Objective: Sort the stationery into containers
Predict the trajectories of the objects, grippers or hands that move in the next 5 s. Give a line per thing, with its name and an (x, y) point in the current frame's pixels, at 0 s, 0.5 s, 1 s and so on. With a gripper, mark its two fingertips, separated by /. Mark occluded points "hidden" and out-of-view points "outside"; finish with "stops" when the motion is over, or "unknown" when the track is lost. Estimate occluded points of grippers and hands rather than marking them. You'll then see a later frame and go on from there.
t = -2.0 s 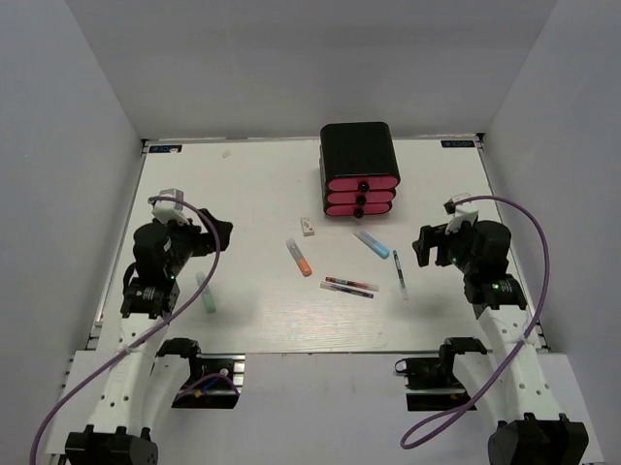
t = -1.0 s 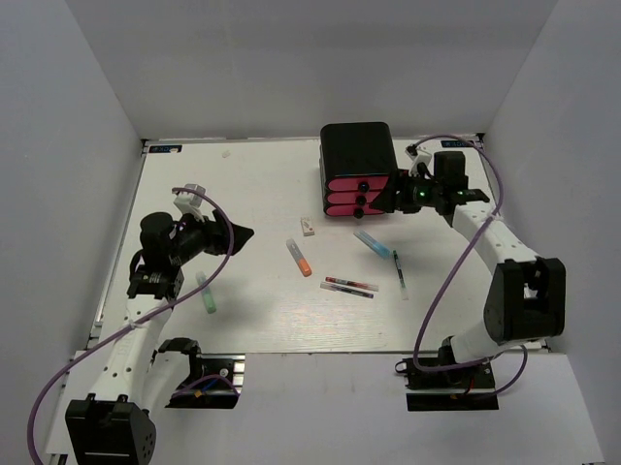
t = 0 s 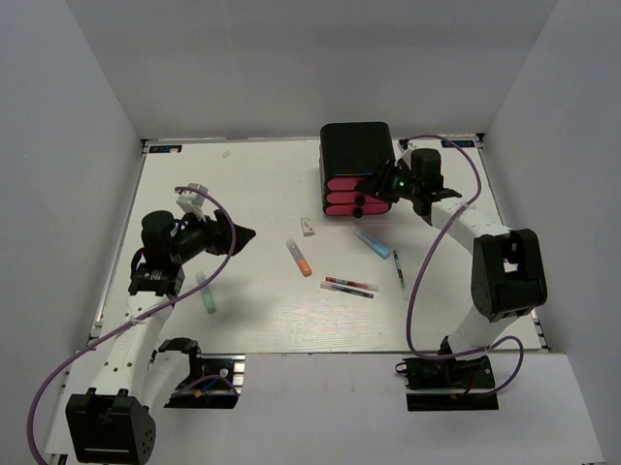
pink drawer with black knob: (361, 169) (362, 186) (363, 188) stops
orange highlighter: (299, 258) (299, 258) (299, 258) (299, 258) (298, 256) (293, 242) hidden hidden (357, 192) stops
robot's left gripper: (234, 227)/(254, 232) (252, 238)/(264, 236) (278, 247)/(295, 242) (292, 258)/(313, 254) (297, 261)/(303, 260) (292, 236)/(299, 237) (346, 164)/(351, 170) (360, 180)/(364, 186) (360, 168)/(371, 186) (271, 198)/(279, 201) (183, 262)/(205, 261)
robot's right gripper: (357, 188)/(363, 191) (361, 210)/(369, 212) (359, 223)/(378, 225) (370, 245)/(389, 239) (382, 236)/(403, 228) (383, 240)/(403, 229) (391, 239)/(395, 235) (389, 241)/(401, 231) (388, 246)/(403, 232) (386, 261)/(396, 247) (387, 266)/(398, 252)

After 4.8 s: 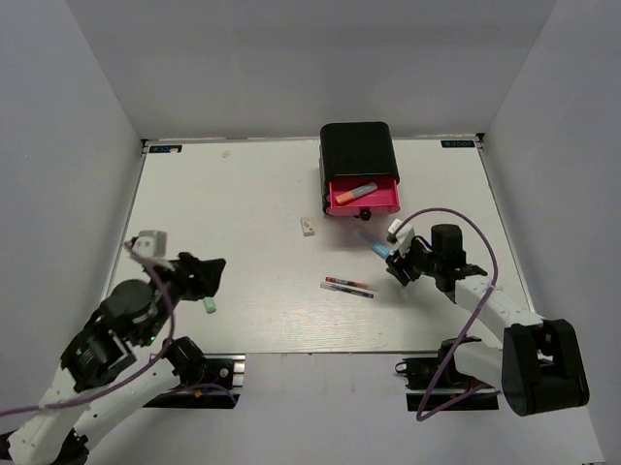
orange highlighter: (356, 193) (356, 194) (356, 195) (356, 195) (356, 195) (357, 198) (359, 202) stops
blue highlighter: (372, 243) (372, 243) (369, 247) (359, 235) (360, 202) (366, 202) (369, 207) stops
green highlighter: (206, 293) (206, 293) (206, 293) hidden hidden (206, 293) (206, 293) (208, 292) (218, 289) (249, 237) (322, 186)
robot's left gripper: (199, 258)/(224, 258) (190, 267)/(213, 265) (189, 267)/(213, 264) (207, 271)/(236, 266) (217, 287)/(249, 280) (216, 289)/(248, 280) (205, 290)/(234, 278) (198, 292)/(216, 283) (211, 287)/(219, 282) (248, 231)/(254, 229) (323, 180)/(327, 183)
robot's right gripper: (387, 268)/(398, 253) (381, 264)/(393, 249) (380, 253)/(384, 248) (375, 257)/(376, 248) (376, 203)/(378, 194) (378, 198)/(384, 174) (383, 208)/(396, 184) (382, 240)/(396, 220) (392, 233)/(412, 215) (411, 221)/(416, 218) (419, 219)/(425, 216)

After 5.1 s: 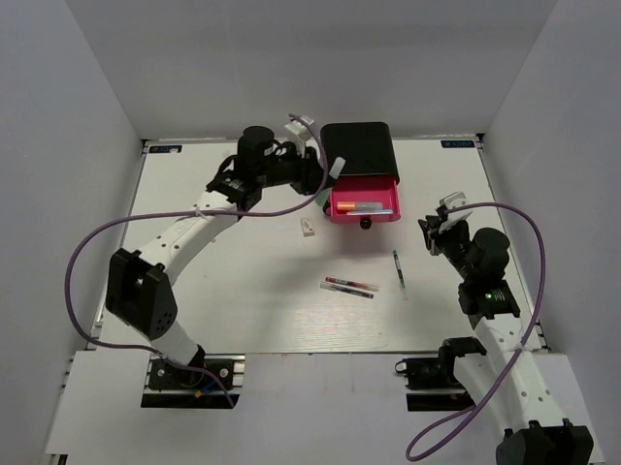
black drawer cabinet: (359, 168) (359, 168) (359, 168) (359, 168) (359, 168) (359, 168) (359, 168) (356, 158) (353, 153) stops
blue highlighter: (370, 212) (370, 213) (370, 218) (370, 223) (370, 225) (370, 225) (370, 225) (370, 212) (368, 204) stops
green highlighter: (331, 181) (366, 178) (359, 201) (360, 206) (360, 208) (360, 208) (360, 208) (360, 197) (358, 190) stops
robot's left gripper: (332, 178)/(336, 181) (368, 175)/(373, 180) (360, 170)/(372, 183) (340, 203)/(340, 203) (292, 249)/(302, 256) (287, 259)/(287, 259) (280, 253)/(294, 262) (279, 251)/(297, 264) stops
robot's right gripper: (420, 219)/(426, 216) (424, 217)/(431, 214) (418, 222)/(435, 214) (407, 246)/(415, 240) (401, 259)/(411, 250) (396, 258)/(401, 252) (386, 250)/(389, 246) (376, 224)/(379, 220) (365, 209)/(373, 199) (368, 229)/(380, 218) (360, 234)/(378, 225)

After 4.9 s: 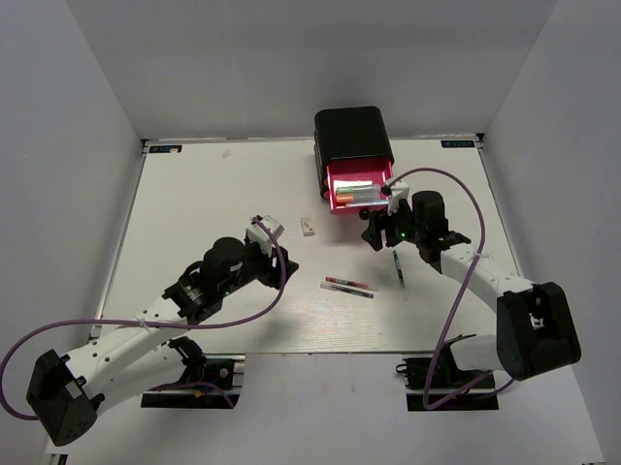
pink drawer with black knob: (361, 185) (361, 185) (359, 185) (357, 178) (355, 172) (354, 167) (351, 155) (348, 144) stops
orange highlighter: (358, 197) (358, 197) (356, 198) (355, 187) (354, 180) (352, 175) hidden hidden hidden hidden hidden
green highlighter: (358, 189) (358, 189) (356, 190) (355, 180) (354, 173) (352, 168) hidden hidden hidden hidden hidden
robot's left gripper: (281, 252)/(298, 265) (281, 252)/(298, 264) (281, 251)/(298, 264) (281, 251)/(298, 264) (280, 252)/(297, 264) (280, 252)/(297, 264) (280, 252)/(297, 264) (281, 254)/(299, 266) (328, 223)/(328, 223) (341, 188)/(358, 186) (333, 182)/(349, 181)
robot's right gripper: (362, 235)/(380, 224) (357, 228)/(372, 222) (358, 217)/(365, 215) (360, 205)/(368, 202) (357, 197)/(365, 195) (354, 192)/(362, 190) (348, 173)/(356, 171) (337, 164)/(356, 162) (372, 186)/(372, 186) (405, 192)/(413, 193) (415, 194)/(422, 195)

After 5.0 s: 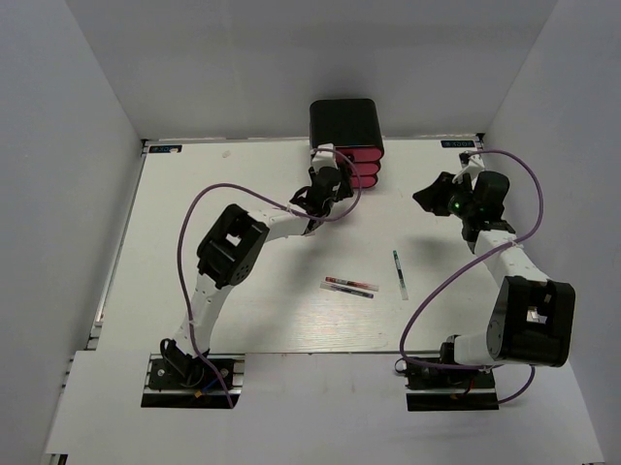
robot's left gripper: (333, 182)/(349, 180) (340, 177)/(354, 175) (345, 167)/(352, 166) (342, 171)/(358, 168) (347, 170)/(360, 167) (350, 174)/(358, 173) (346, 178)/(358, 176) (344, 179)/(356, 177) (347, 176)/(359, 174) stops

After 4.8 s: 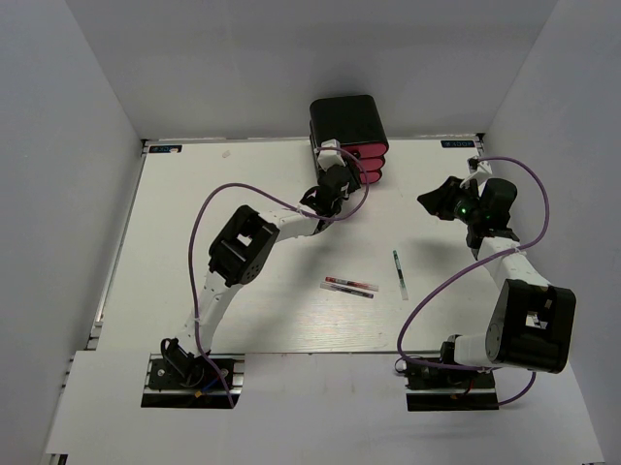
black drawer cabinet: (348, 139) (348, 140) (347, 140) (352, 150) (355, 158) stops
pink drawer with black knob: (351, 138) (350, 138) (349, 139) (353, 149) (357, 158) stops
pink drawer with black knob: (349, 152) (352, 169) (354, 186) (358, 201) (361, 212) (360, 215) (358, 218) stops
robot's left gripper: (348, 171)/(356, 169) (348, 187)/(357, 186) (355, 215)/(364, 215) (356, 227)/(365, 227) (361, 243)/(370, 244) (356, 247)/(367, 247) (358, 246)/(368, 247) (324, 237)/(348, 241) (248, 254)/(278, 260) (226, 262)/(255, 266) (227, 264)/(257, 268)
robot's right gripper: (420, 196)/(426, 197) (420, 197)/(427, 198) (423, 197)/(429, 198) (425, 199)/(432, 200) (426, 204)/(433, 204) (425, 205)/(434, 205) (424, 207)/(433, 208) (420, 220)/(429, 219) (401, 262)/(410, 255) (398, 273)/(409, 266) (401, 267)/(401, 267)

